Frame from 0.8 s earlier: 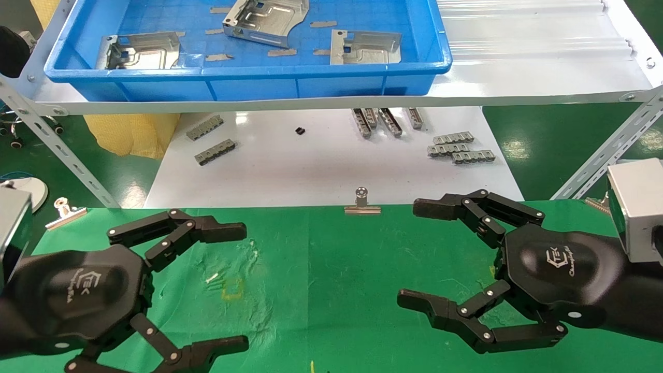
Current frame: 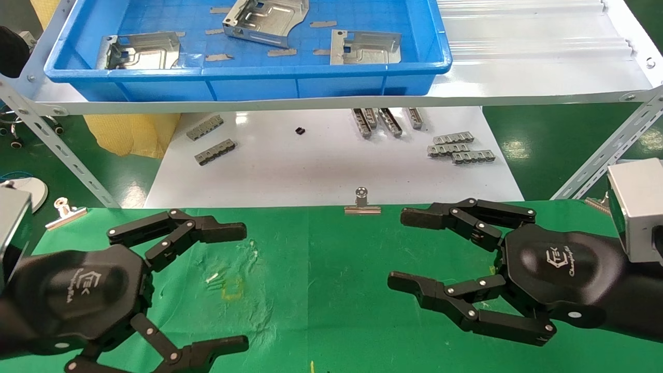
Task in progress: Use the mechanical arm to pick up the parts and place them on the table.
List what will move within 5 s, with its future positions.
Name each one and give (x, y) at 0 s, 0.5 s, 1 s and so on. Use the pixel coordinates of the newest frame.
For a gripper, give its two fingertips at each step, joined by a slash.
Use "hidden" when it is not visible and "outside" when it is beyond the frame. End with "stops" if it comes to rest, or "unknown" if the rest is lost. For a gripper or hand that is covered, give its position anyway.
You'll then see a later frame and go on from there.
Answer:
stamped metal bracket plate: (265, 17) (265, 17) (265, 17) (265, 17) (265, 17) (269, 19) (269, 20) (252, 12) (227, 68) (214, 208) (229, 280)
robot's left gripper: (244, 332)/(243, 240) (244, 331)/(243, 240) (251, 185)/(232, 120) (272, 19)/outside (263, 7)/outside (273, 23)/(246, 12) (265, 8)/(253, 4) outside (219, 35)/(215, 28) (230, 202)/(229, 194) (239, 251)/(240, 244)
robot's right gripper: (429, 276)/(434, 222) (423, 259)/(426, 234) (422, 248)/(423, 243) (422, 247)/(423, 244) (422, 249)/(423, 242) (423, 259)/(426, 234) (429, 276)/(435, 222) (435, 286)/(441, 217) stops

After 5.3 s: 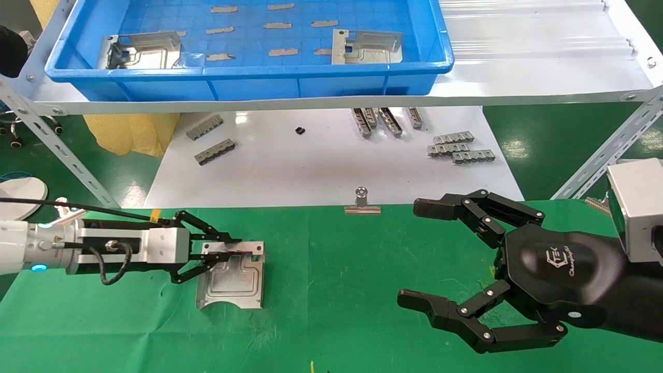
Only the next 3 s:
robot's left gripper: (239, 249)/(239, 242) (238, 252)/(237, 237) (239, 251)/(234, 219) (240, 245)/(231, 201) (242, 243)/(230, 192) (243, 262)/(233, 200) (244, 324)/(242, 236)

